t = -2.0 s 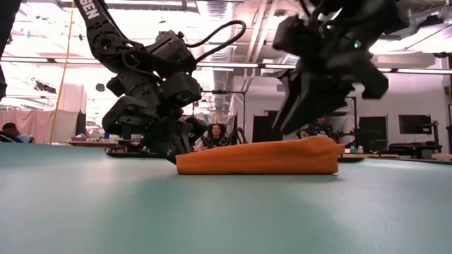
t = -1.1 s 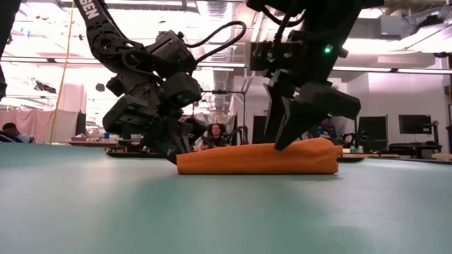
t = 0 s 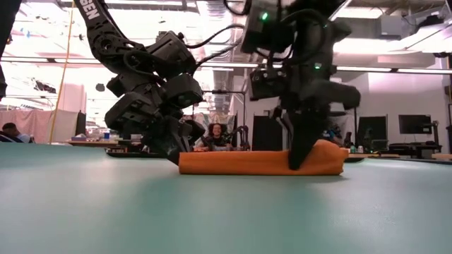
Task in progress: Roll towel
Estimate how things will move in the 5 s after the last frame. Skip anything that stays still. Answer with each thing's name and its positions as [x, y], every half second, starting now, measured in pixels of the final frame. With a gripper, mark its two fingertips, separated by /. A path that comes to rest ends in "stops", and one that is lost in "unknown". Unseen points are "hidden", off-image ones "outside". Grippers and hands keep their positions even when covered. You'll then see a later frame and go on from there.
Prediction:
orange towel: [264, 160] [265, 158] [272, 158] [277, 158] [275, 156] [274, 155] [274, 156] [277, 160] [272, 160] stops
left gripper: [184, 169]/[192, 166] [187, 170]/[192, 167] [181, 171]/[186, 168] [181, 167]/[186, 164] [206, 144]/[210, 140] [230, 121]/[234, 116] [225, 152]/[230, 150] [219, 161]/[224, 159] stops
right gripper: [293, 169]/[290, 157] [294, 160]/[290, 153] [302, 163]/[296, 156] [308, 164]/[299, 157] [303, 155]/[296, 150] [297, 145]/[292, 144] [294, 146]/[289, 145] [295, 152]/[290, 150] [291, 158]/[286, 156] [291, 151]/[287, 148] [290, 143]/[289, 140]

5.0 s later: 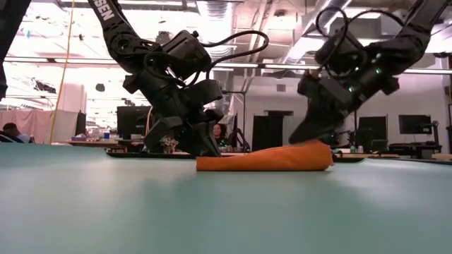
orange towel: [270, 159] [261, 160] [258, 161] [259, 161] [262, 162] stops
left gripper: [217, 162]/[222, 159] [216, 161]/[221, 159] [209, 152]/[215, 150] [227, 129]/[231, 126] [225, 160]/[228, 158] [223, 162]/[227, 159] [223, 162]/[227, 159] [222, 162]/[226, 159] [223, 154]/[227, 151] [223, 146]/[227, 143] [190, 107]/[193, 104]
right gripper: [290, 143]/[289, 140] [292, 158]/[290, 155] [293, 159]/[291, 156] [293, 159]/[291, 156] [294, 158]/[292, 155] [298, 155]/[296, 152] [290, 136]/[287, 131] [287, 162]/[282, 158] [290, 161]/[286, 157] [294, 160]/[290, 156] [322, 114]/[320, 110]

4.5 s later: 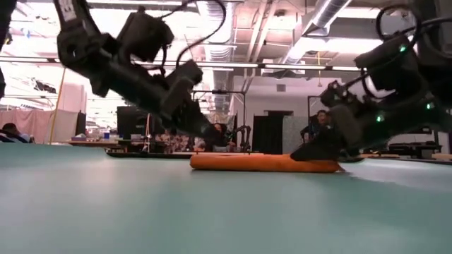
left gripper: [223, 146]/[227, 143] [190, 107]/[193, 104] [157, 68]/[159, 66] [136, 65]/[137, 62] [131, 71]/[131, 68] [124, 36]/[125, 33] [124, 63]/[124, 61] [121, 77]/[122, 74] stops
right gripper: [294, 160]/[290, 156] [322, 114]/[320, 110] [351, 68]/[350, 64] [364, 62]/[364, 59] [367, 54]/[371, 47] [364, 55]/[369, 48] stops

